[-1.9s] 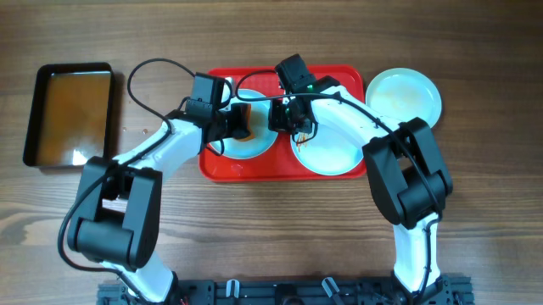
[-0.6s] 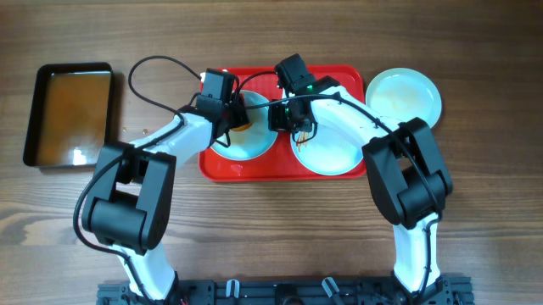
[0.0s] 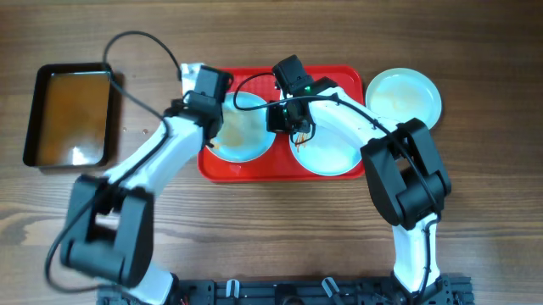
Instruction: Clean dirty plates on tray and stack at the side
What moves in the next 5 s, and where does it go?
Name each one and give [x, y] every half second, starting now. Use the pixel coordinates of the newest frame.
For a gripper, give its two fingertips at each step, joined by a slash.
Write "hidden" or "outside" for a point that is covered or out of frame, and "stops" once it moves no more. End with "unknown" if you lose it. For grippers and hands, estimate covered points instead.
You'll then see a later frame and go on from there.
orange and green sponge: [212, 129] [237, 132] [222, 129] [228, 127] [229, 131] [216, 134] [206, 133] [196, 132] [194, 132] [195, 131] [214, 127]
pale blue plate: [241, 127] [241, 127] [240, 128] [240, 128] [240, 128] [244, 123] [265, 97] [286, 70] [277, 85] [260, 111] [254, 116]
robot's left gripper: [193, 105]/[193, 105] [234, 127]/[234, 127] [206, 130]/[207, 130] [217, 116]/[217, 116] [238, 128]/[238, 128] [205, 129]/[205, 129] [185, 119]/[185, 119] [186, 128]/[186, 128] [188, 128]/[188, 128] [188, 128]/[188, 128] [215, 117]/[215, 117]
robot's right gripper: [275, 127]/[275, 127] [275, 127]/[275, 127] [274, 127]/[275, 127] [274, 127]/[275, 127] [275, 127]/[275, 127] [274, 128]/[274, 128] [281, 123]/[281, 123] [326, 42]/[326, 42] [300, 30]/[301, 30] [298, 76]/[298, 76] [287, 113]/[288, 113]

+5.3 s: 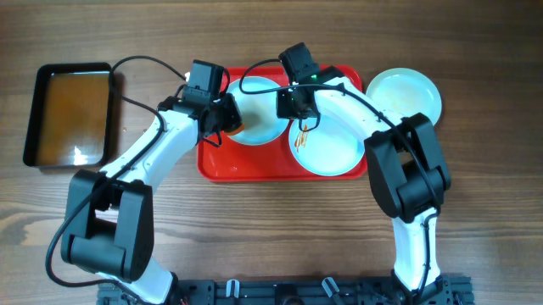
orange and green sponge: [232, 122] [232, 137] [216, 116] [219, 114] [216, 108] [218, 113] [225, 127] [238, 133] [234, 132] [200, 118] [175, 118]
pale blue plate: [255, 111] [243, 125] [243, 125] [243, 125] [243, 126] [248, 129] [257, 131] [249, 127] [242, 123] [241, 124] [254, 109]
robot's left gripper: [230, 116]/[230, 116] [230, 132]/[230, 132] [210, 105]/[210, 105] [223, 106]/[223, 106] [210, 112]/[210, 113] [212, 105]/[212, 105] [218, 124]/[218, 124] [233, 129]/[234, 129] [230, 137]/[230, 137] [189, 108]/[189, 108] [154, 126]/[154, 126]
robot's right gripper: [288, 110]/[288, 110] [275, 117]/[275, 116] [275, 116]/[275, 116] [275, 116]/[275, 116] [274, 116]/[274, 116] [275, 117]/[276, 116] [279, 116]/[279, 116] [281, 113]/[281, 113] [275, 118]/[275, 118] [274, 119]/[274, 119] [288, 66]/[288, 66]

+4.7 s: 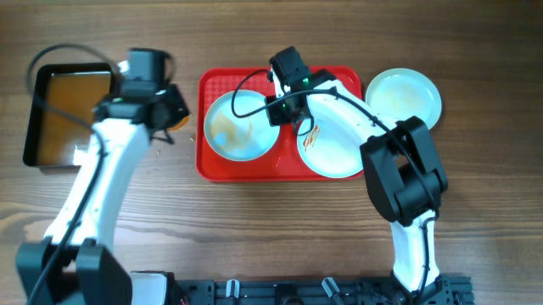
orange and green sponge: [178, 114] [172, 121] [166, 128] [166, 127] [169, 126] [170, 124] [179, 124] [216, 124] [245, 124] [251, 127] [256, 130]
pale blue plate: [242, 125] [265, 95] [289, 69] [401, 94] [406, 101] stops
pale blue plate: [336, 141] [336, 141] [336, 141] [336, 141] [336, 141] [337, 141] [329, 140] [296, 135] [272, 132] stops
robot's left gripper: [171, 109]/[171, 109] [161, 126]/[161, 126] [162, 127]/[162, 127] [162, 125]/[162, 125] [164, 124]/[164, 124] [165, 123]/[165, 123] [165, 122]/[165, 122] [181, 118]/[181, 117] [244, 123]/[244, 123] [257, 121]/[257, 121] [249, 128]/[249, 128]
robot's right gripper: [277, 114]/[277, 114] [274, 32]/[274, 32] [317, 53]/[318, 53] [463, 93]/[463, 93] [366, 120]/[390, 132] [363, 164]/[380, 171] [361, 164]/[361, 164] [311, 131]/[311, 131] [296, 125]/[312, 123] [305, 132]/[305, 132] [304, 133]/[304, 133]

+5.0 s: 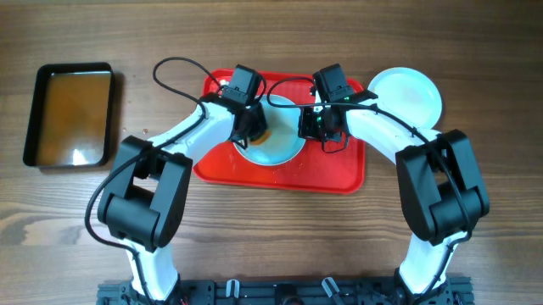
orange and green sponge: [258, 130] [241, 129] [241, 128] [244, 124] [235, 114] [241, 117] [249, 128] [170, 109] [88, 120] [113, 110] [161, 98]
pale blue plate: [270, 130] [266, 132] [266, 132] [265, 132] [263, 133] [263, 134] [266, 134] [265, 124] [253, 77] [256, 90] [281, 113]
robot's left gripper: [254, 128]/[254, 128] [234, 122]/[258, 118] [228, 121]/[246, 119] [255, 121]/[255, 121] [243, 135]/[243, 135] [244, 112]/[244, 112] [238, 129]/[238, 129] [133, 81]/[133, 81] [79, 115]/[79, 114] [82, 113]/[82, 113] [170, 96]/[170, 96]
robot's right gripper: [304, 133]/[304, 133] [300, 135]/[301, 135] [300, 135]/[301, 135] [300, 135]/[301, 135] [301, 134]/[301, 134] [301, 134]/[302, 134] [301, 134]/[301, 134] [301, 115]/[301, 115] [254, 47]/[254, 47] [290, 73]/[291, 73] [313, 119]/[320, 121]

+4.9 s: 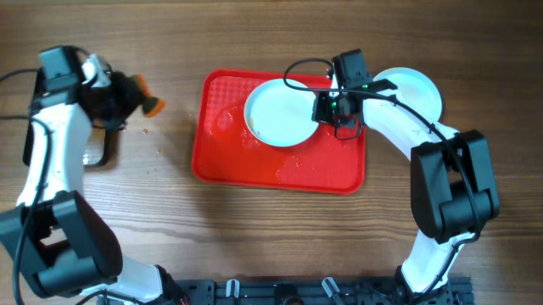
orange and green sponge: [147, 97] [220, 105] [221, 106] [232, 115] [249, 129] [219, 90] [182, 107] [108, 131] [78, 140] stops
pale blue plate: [283, 113] [274, 112] [271, 118] [269, 125] [266, 126] [263, 127] [263, 127] [263, 127] [272, 111] [287, 85] [282, 64]
robot's left gripper: [144, 97]/[144, 97] [218, 104]/[218, 104] [219, 107]/[220, 107] [236, 113]/[236, 113] [245, 127]/[245, 127] [217, 99]/[217, 99] [182, 102]/[182, 102] [63, 127]/[63, 127] [60, 140]/[77, 112] [40, 102]/[59, 65] [41, 102]/[59, 65]
robot's right gripper: [318, 115]/[318, 116] [306, 102]/[320, 99] [308, 114]/[309, 114] [301, 135]/[301, 135] [301, 135]/[302, 135] [299, 135]/[300, 135] [299, 135]/[300, 135] [299, 134]/[300, 134] [299, 133]/[300, 133] [326, 72]/[326, 72] [291, 41]/[291, 40]

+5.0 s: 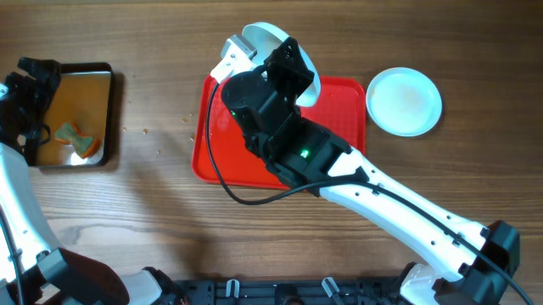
pale blue plate: [282, 64] [409, 66] [405, 95] [405, 101] stops
robot's left gripper: [41, 102]/[59, 65] [41, 102]/[60, 65] [41, 102]/[60, 65] [41, 102]/[60, 65] [41, 102]/[60, 65] [41, 102]/[60, 65] [41, 102]/[60, 65] [25, 113]/[47, 74] [122, 154]/[158, 134] [144, 169]/[183, 164] [141, 161]/[188, 165]
robot's right gripper: [291, 41]/[291, 40] [450, 76]/[451, 76] [428, 94]/[445, 108] [374, 143]/[411, 163] [359, 140]/[396, 144] [371, 159]/[414, 148] [380, 157]/[425, 152] stops

